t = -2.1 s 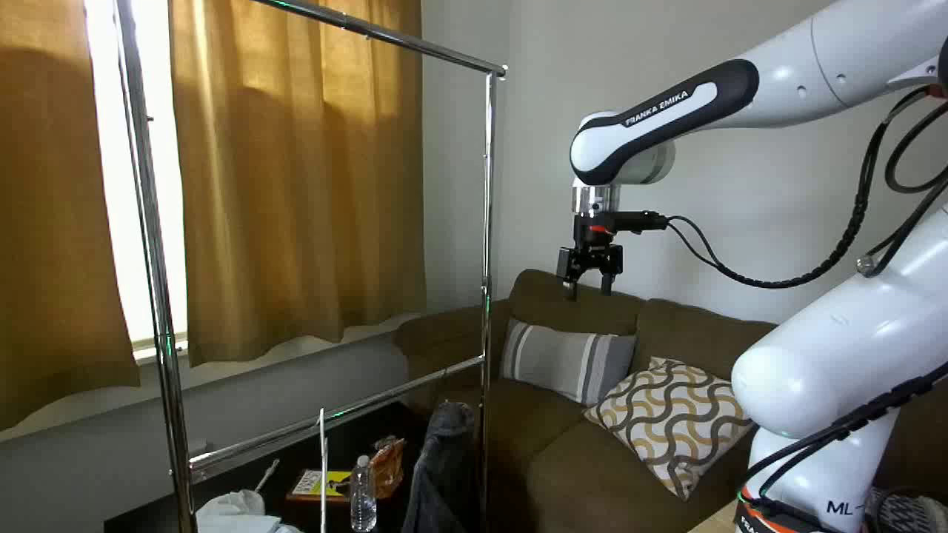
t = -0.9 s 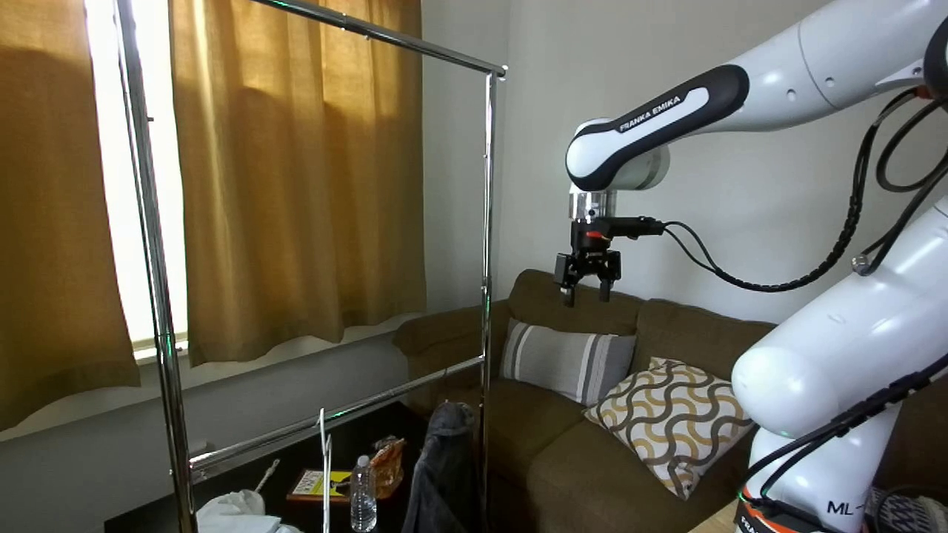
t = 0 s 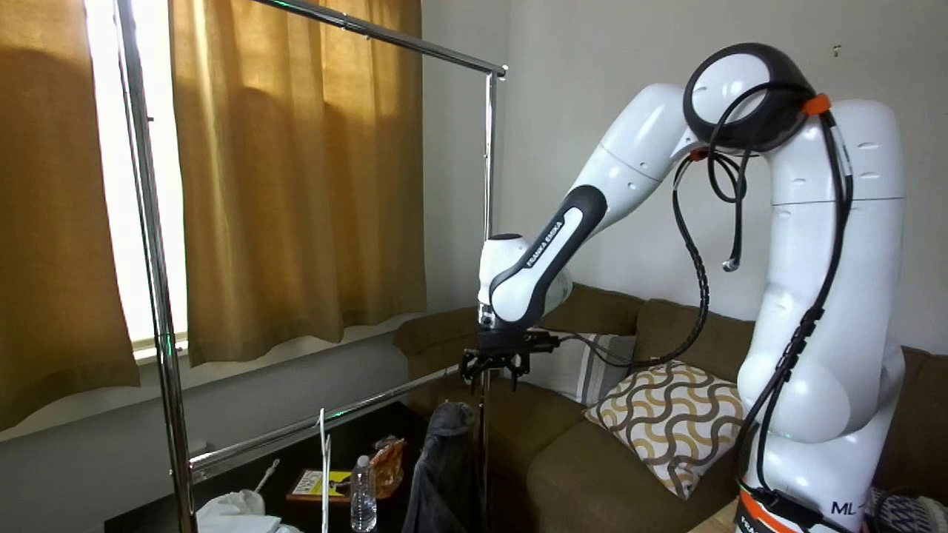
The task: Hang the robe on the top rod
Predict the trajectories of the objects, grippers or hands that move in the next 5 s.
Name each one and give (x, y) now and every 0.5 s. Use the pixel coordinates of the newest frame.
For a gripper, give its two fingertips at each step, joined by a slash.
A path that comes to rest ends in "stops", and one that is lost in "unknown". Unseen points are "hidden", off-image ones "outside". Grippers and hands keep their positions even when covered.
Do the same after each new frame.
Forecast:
dark gray robe on a hanger: (443, 480) (443, 480) (443, 480) (443, 481) (443, 482) (449, 483) (458, 484) (467, 484) (471, 479) stops
gripper: (511, 389)/(473, 392) (505, 392)/(468, 396) (482, 412)/(444, 412) (456, 432)/(419, 432) (450, 450)/(414, 450) (446, 453)/(429, 453) (452, 449)/(448, 449) (462, 440)/(458, 441) (469, 423)/(464, 424) (462, 411)/(458, 413) (466, 413)/(462, 414)

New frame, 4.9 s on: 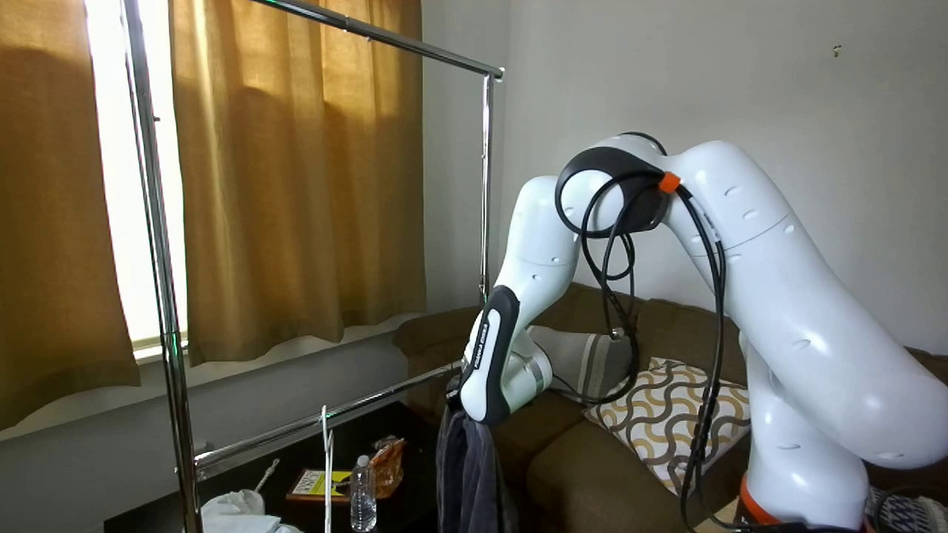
dark gray robe on a hanger: (472, 475) (479, 472) (487, 464) (489, 449) (489, 434) (484, 426) (480, 419) (477, 409) (480, 389) (473, 357) (456, 329)
gripper: (465, 412)/(460, 413) (472, 406)/(467, 407) (481, 387)/(477, 389) (481, 356)/(476, 357) (482, 343)/(477, 344) (475, 321)/(470, 321) (467, 295)/(462, 296) (467, 293)/(462, 294) (469, 233)/(464, 234) (462, 181)/(457, 183) (449, 148)/(444, 149)

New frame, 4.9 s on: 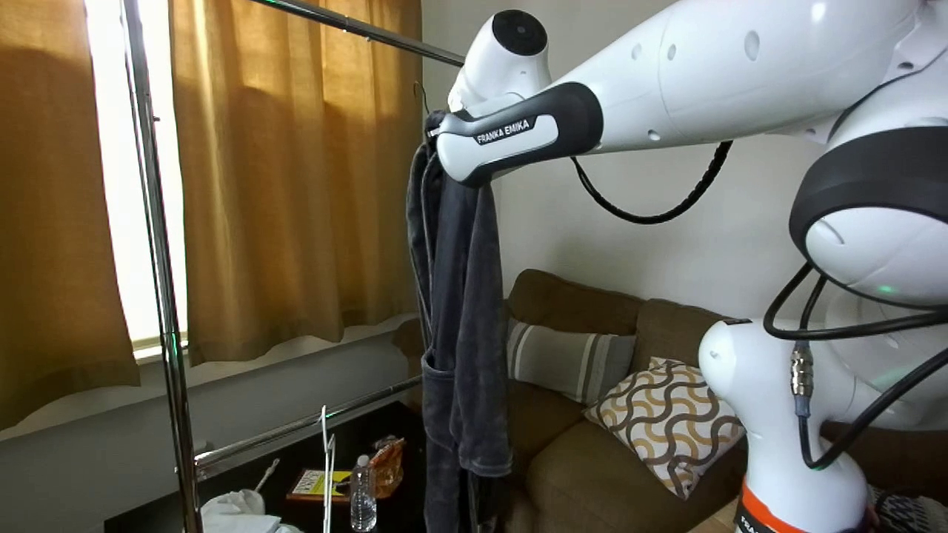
dark gray robe on a hanger: (461, 332) (443, 322) (438, 302) (433, 290) (426, 294) (420, 307) (414, 316) (399, 323) (404, 320) stops
gripper: (451, 152)/(446, 153) (443, 133)/(438, 133) (438, 107)/(432, 107) (428, 92)/(422, 91) (406, 94)/(401, 92) (389, 105)/(384, 103) (384, 110)/(367, 103) (410, 95)/(369, 83) (434, 94)/(390, 82) (445, 73)/(399, 58) (465, 69)/(421, 53)

